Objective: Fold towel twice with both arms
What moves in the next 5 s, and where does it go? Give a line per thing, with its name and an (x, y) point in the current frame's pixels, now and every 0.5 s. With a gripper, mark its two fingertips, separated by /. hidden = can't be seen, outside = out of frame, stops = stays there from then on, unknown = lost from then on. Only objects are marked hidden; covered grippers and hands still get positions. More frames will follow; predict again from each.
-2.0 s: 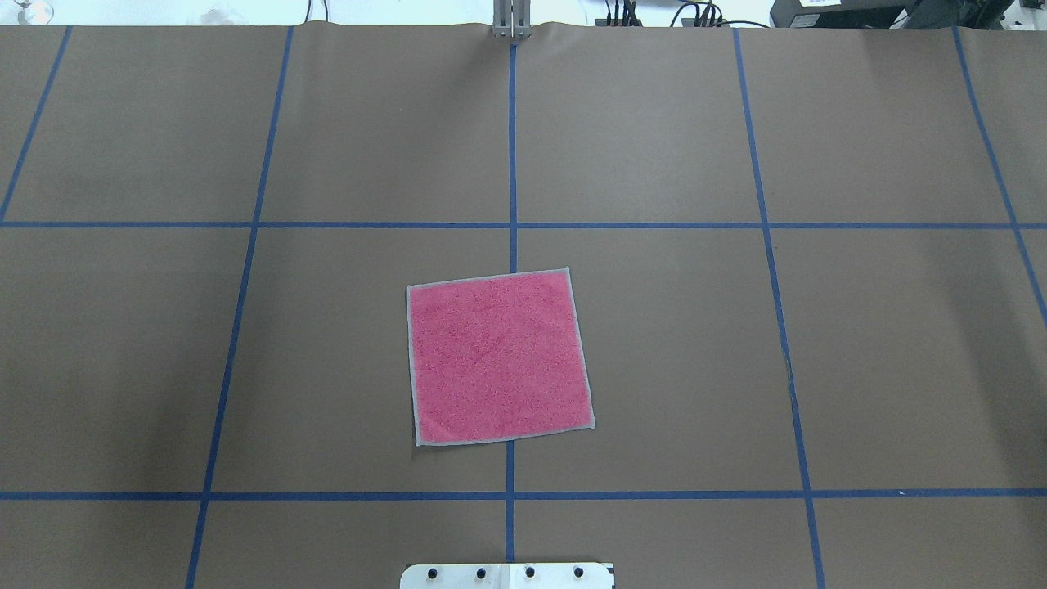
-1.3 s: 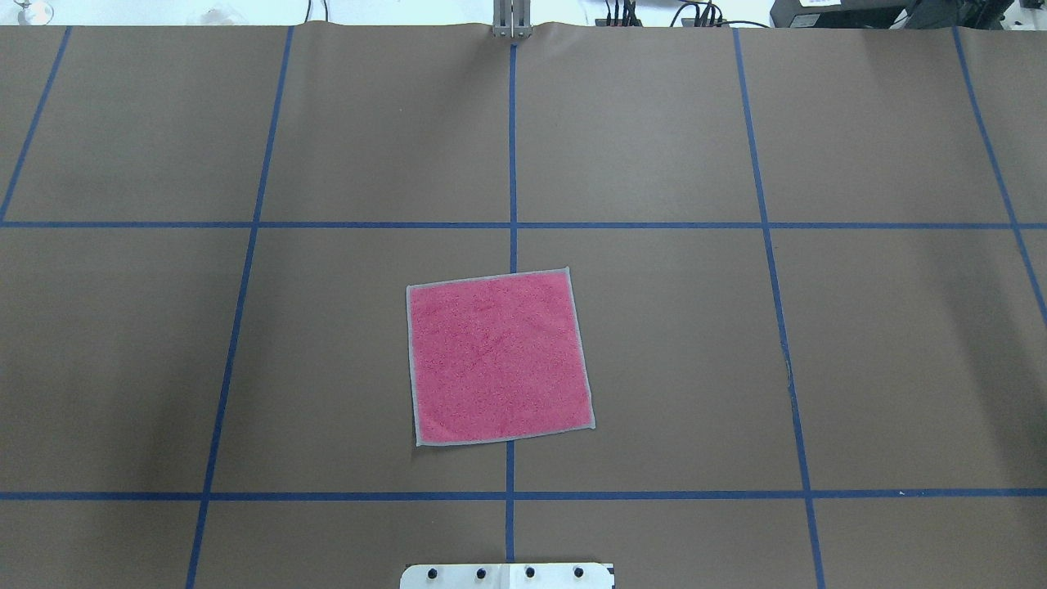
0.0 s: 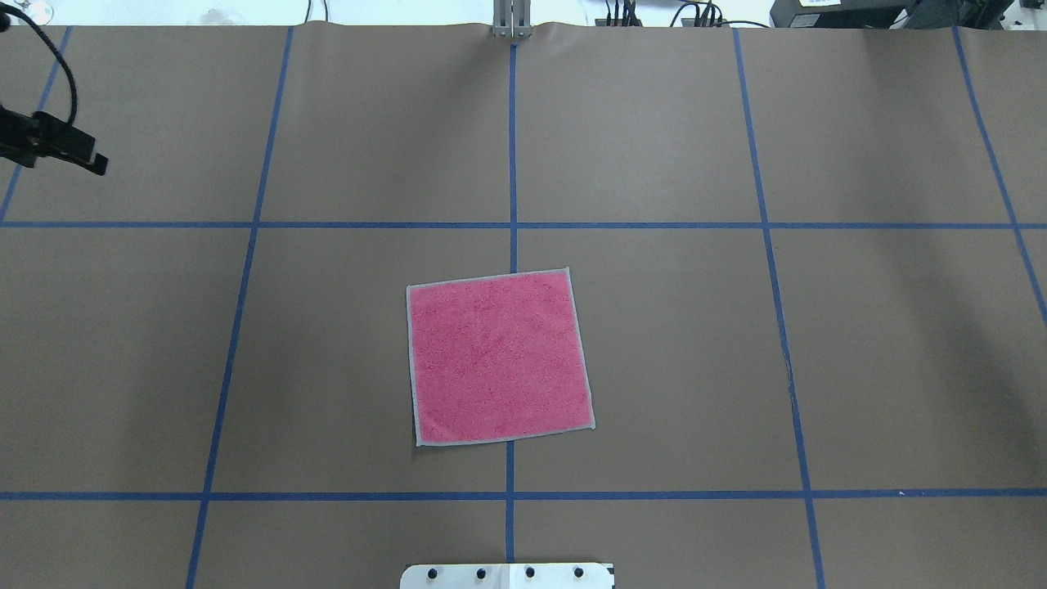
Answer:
robot's left gripper: (37, 165)/(102, 171) (223, 263)/(285, 244) (333, 376)/(392, 349) (390, 430)/(446, 402) (407, 430)/(461, 404) (407, 438)/(459, 414) (414, 442)/(457, 422) (438, 438)/(452, 431) (449, 434)/(450, 433) (460, 415)/(460, 414) (449, 384)/(450, 384)
robot's right gripper: outside (1028, 166)/outside (929, 185)/(982, 190) (852, 209)/(901, 217) (836, 219)/(883, 227) (833, 219)/(881, 226) (831, 218)/(879, 225) (832, 218)/(879, 226) (814, 223)/(862, 234) (714, 253)/(764, 270) (647, 287)/(699, 305)

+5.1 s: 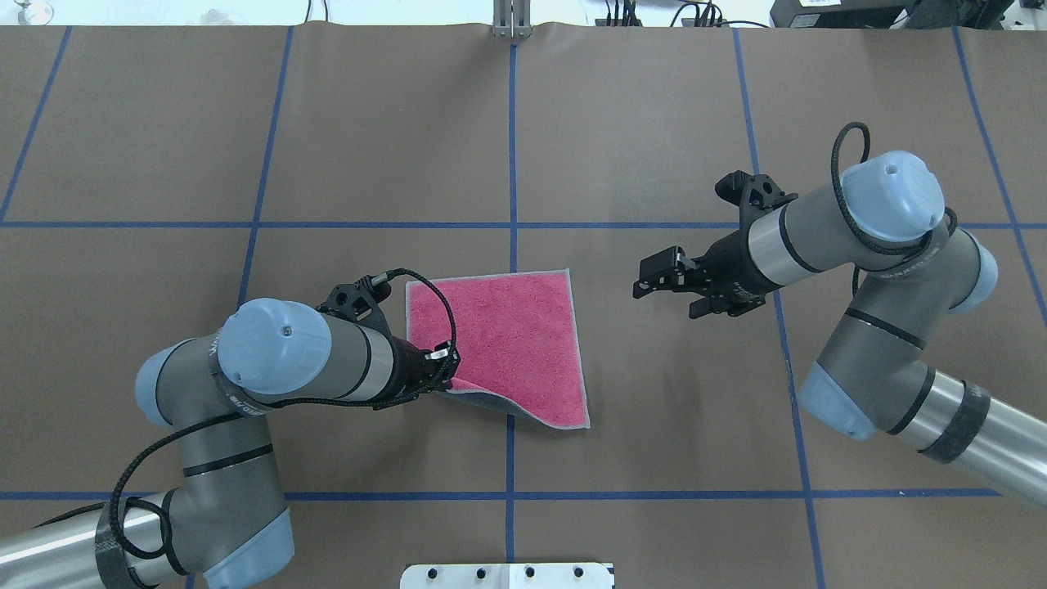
pink and gray towel: (499, 345) (499, 345) (499, 345) (499, 345) (499, 345) (499, 345) (499, 345) (497, 344) (494, 339) (491, 328) (489, 320)
robot's left gripper: (448, 383)/(448, 383) (447, 382)/(447, 382) (447, 382)/(447, 382) (446, 383)/(447, 383) (446, 383)/(446, 383) (446, 383)/(446, 383) (445, 383)/(446, 383) (444, 383)/(445, 383) (441, 373)/(441, 372) (433, 354)/(433, 354) (430, 334)/(430, 334)
robot's right gripper: (637, 292)/(689, 311) (603, 320)/(654, 344) (574, 362)/(625, 389) (557, 396)/(608, 423) (555, 408)/(603, 433) (555, 415)/(599, 437) (561, 420)/(586, 435) (570, 427)/(570, 427) (564, 414)/(564, 414) (563, 369)/(563, 370) (557, 331)/(557, 331)

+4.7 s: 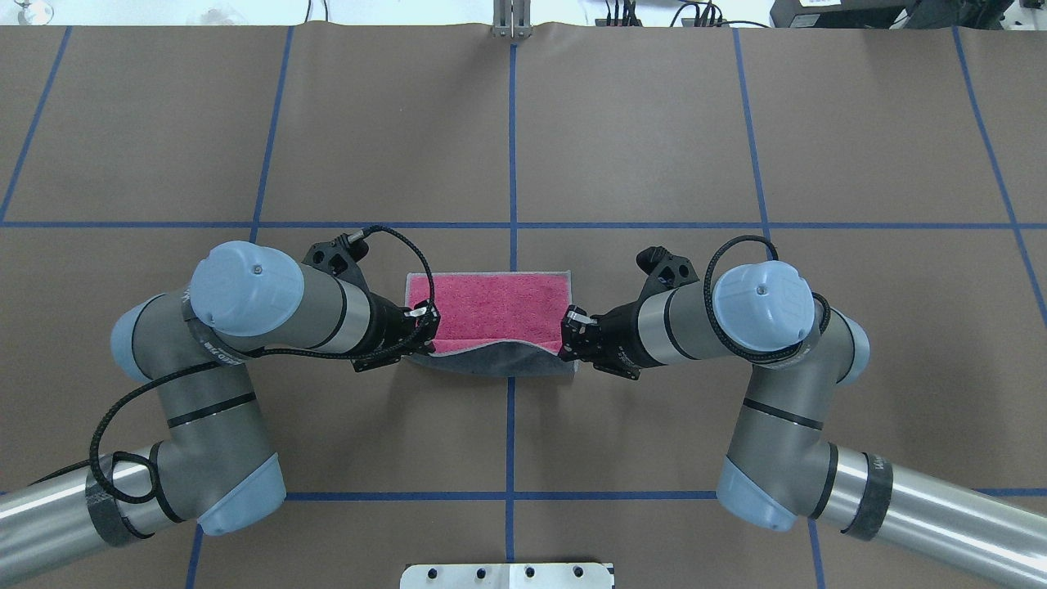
robot's left gripper: (430, 348)/(431, 347) (432, 326)/(433, 326) (434, 318)/(435, 318) (428, 306)/(429, 305) (424, 300)/(424, 300) (423, 300)/(424, 299) (422, 299)/(422, 299) (423, 299)/(423, 298) (426, 297)/(426, 297) (406, 309)/(446, 279) (397, 291)/(443, 255)
robot's right gripper: (563, 355)/(563, 355) (555, 319)/(555, 319) (556, 299)/(556, 299) (553, 291)/(554, 291) (555, 284)/(555, 284) (555, 281)/(555, 281) (548, 278)/(549, 278) (552, 278)/(552, 278) (550, 278)/(551, 278) (537, 267)/(558, 286) (530, 253)/(573, 291)

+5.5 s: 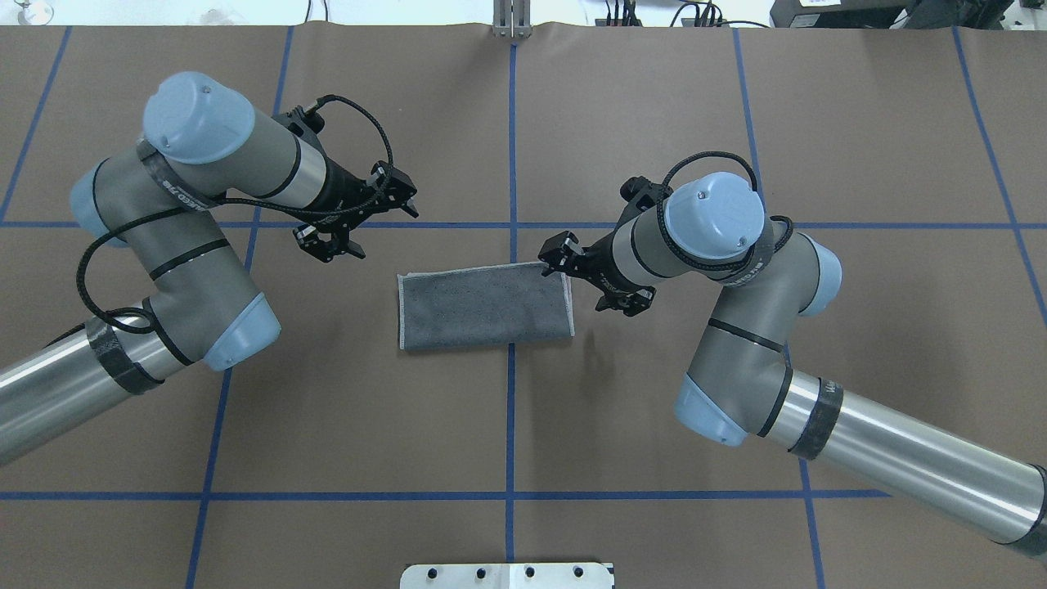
pink and gray towel: (486, 306) (486, 306) (486, 306) (486, 306) (486, 306) (485, 306) (479, 313) (464, 336) (449, 358) (437, 376) (437, 376)
robot's left gripper: (366, 253)/(414, 216) (356, 244)/(405, 207) (352, 243)/(401, 206) (351, 244)/(400, 207) (351, 243)/(400, 207) (349, 241)/(398, 204) (345, 234)/(394, 196) (336, 227)/(385, 188) (316, 232)/(365, 195) (308, 230)/(357, 193) (302, 229)/(351, 192)
robot's right gripper: (547, 272)/(596, 304) (540, 295)/(592, 322) (540, 306)/(589, 329) (547, 311)/(582, 328) (550, 313)/(580, 327) (565, 322)/(565, 322) (552, 333)/(552, 333) (504, 394)/(505, 395) (437, 432)/(437, 432) (396, 430)/(422, 437) (387, 393)/(450, 414)

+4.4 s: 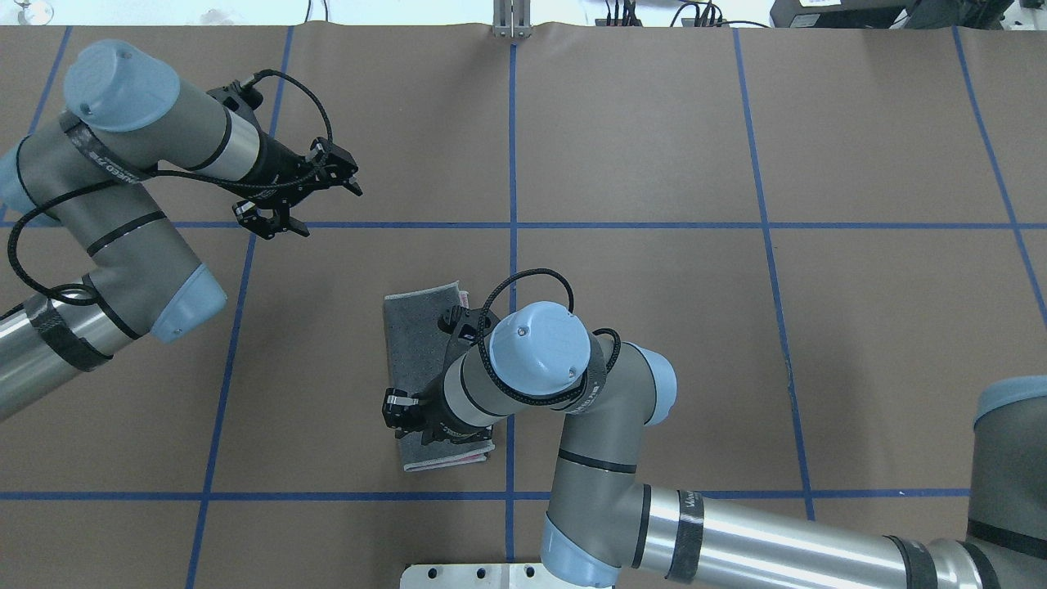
pink and gray towel: (437, 376) (437, 376) (437, 376) (437, 376) (437, 376) (437, 376) (437, 376) (437, 376) (435, 367) (433, 352) (431, 337)
robot's left gripper: (309, 231)/(358, 194) (304, 227)/(353, 190) (288, 243)/(337, 205) (310, 333)/(358, 288) (362, 444)/(410, 401) (378, 479)/(424, 440) (392, 484)/(433, 450) (406, 478)/(434, 455) (421, 466)/(422, 465) (429, 446)/(429, 446) (423, 362)/(424, 361)
robot's right gripper: (402, 431)/(422, 436) (379, 407)/(441, 427) (473, 302)/(531, 329) (578, 229)/(633, 251) (605, 226)/(658, 244) (605, 225)/(658, 243) (604, 226)/(658, 244) (606, 227)/(659, 245) stops

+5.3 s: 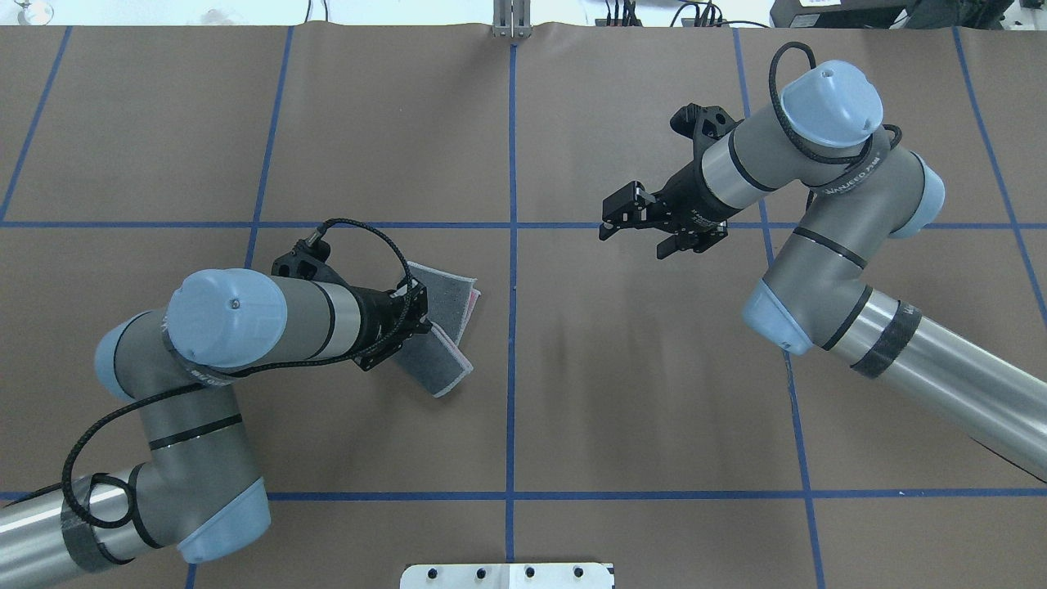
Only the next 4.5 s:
pink and gray towel: (429, 326) (431, 302) (435, 288) (439, 278) (435, 268) (434, 268) (434, 268) (436, 274) stops
robot's left gripper: (426, 323)/(427, 322) (427, 275)/(428, 274) (437, 257)/(438, 256) (450, 235)/(451, 235) (435, 215)/(435, 215) (441, 214)/(441, 213) (436, 219)/(436, 219) (446, 231)/(446, 230) (460, 241)/(460, 241) (447, 242)/(463, 218)

